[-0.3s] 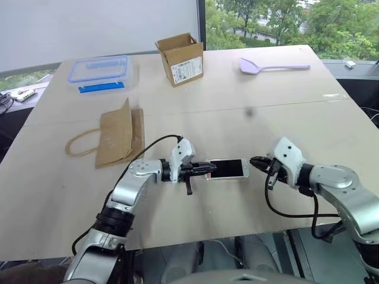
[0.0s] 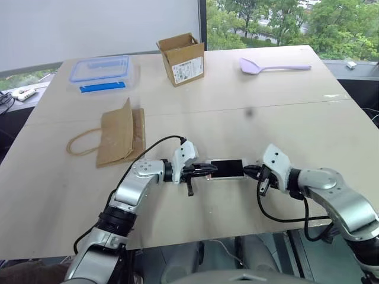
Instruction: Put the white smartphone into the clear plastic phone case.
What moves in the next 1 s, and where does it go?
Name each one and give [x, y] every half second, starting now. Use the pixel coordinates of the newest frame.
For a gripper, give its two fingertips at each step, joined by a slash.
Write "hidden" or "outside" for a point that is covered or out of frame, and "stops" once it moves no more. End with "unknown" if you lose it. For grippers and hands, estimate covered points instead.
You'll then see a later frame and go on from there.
left gripper: [217, 168]/[216, 171] [216, 171]/[213, 173] [212, 175]/[210, 177]

